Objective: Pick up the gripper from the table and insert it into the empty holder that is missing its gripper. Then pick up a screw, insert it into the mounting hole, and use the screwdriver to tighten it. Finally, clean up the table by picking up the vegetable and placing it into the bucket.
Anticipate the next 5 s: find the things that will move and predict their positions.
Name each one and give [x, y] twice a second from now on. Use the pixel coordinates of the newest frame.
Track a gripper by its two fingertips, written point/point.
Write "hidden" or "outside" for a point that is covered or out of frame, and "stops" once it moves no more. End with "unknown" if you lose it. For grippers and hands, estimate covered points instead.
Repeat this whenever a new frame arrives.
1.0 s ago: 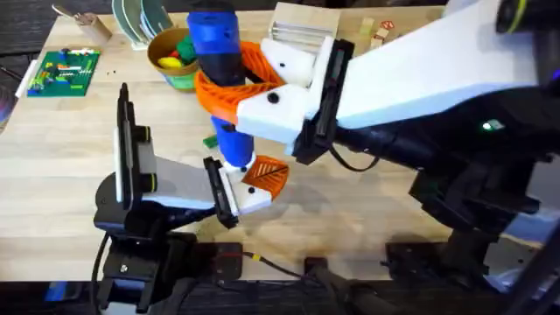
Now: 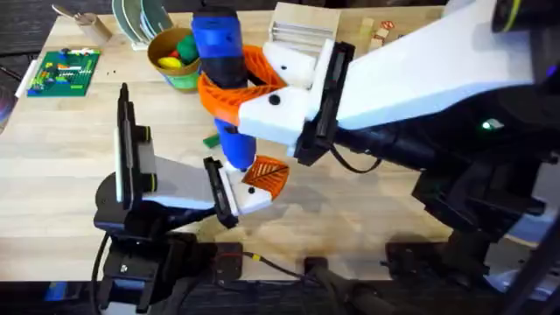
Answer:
blue and black electric screwdriver: [227, 93] [235, 68] [340, 49] hidden hidden hidden [394, 101] stops
left gripper: [287, 165]/[289, 169] [287, 165]/[289, 169] [287, 165]/[289, 169] [287, 165]/[289, 169] [287, 165]/[289, 169] [279, 148]/[297, 190] [278, 146]/[300, 193] [222, 137]/[264, 167] [165, 129]/[228, 141] [131, 119]/[203, 122] [131, 109]/[194, 114]
right gripper: [200, 79]/[221, 51] [207, 45]/[238, 18] [324, 40]/[347, 24] [377, 79]/[394, 52] [369, 111]/[390, 74] [367, 110]/[394, 74] [364, 75]/[404, 48] [352, 65]/[396, 40] [340, 55]/[387, 31] [333, 50]/[382, 27] [333, 52]/[382, 28]

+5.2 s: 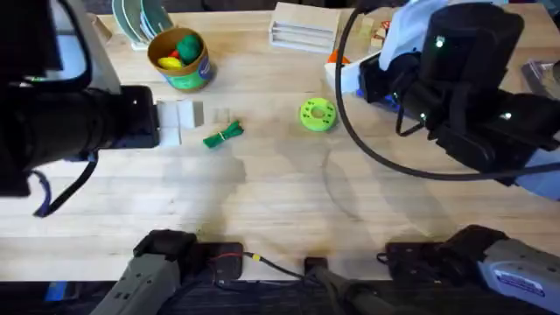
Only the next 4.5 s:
green toy vegetable bundle: [223, 135] [223, 135] [223, 135] [223, 135] [223, 135] [223, 135] [223, 134] [222, 133] [199, 100] [160, 45]
left gripper: [131, 105]/[191, 110] [132, 98]/[186, 109] [133, 92]/[181, 108] [148, 94]/[192, 113] [163, 96]/[204, 117] [178, 100]/[214, 122] [195, 112]/[219, 128] [211, 123]/[224, 135] [195, 95]/[203, 104] [156, 41]/[164, 47]
right gripper: [333, 53]/[382, 28] [333, 57]/[379, 30] [333, 62]/[376, 32] [335, 64]/[375, 32] [336, 66]/[374, 32] stops

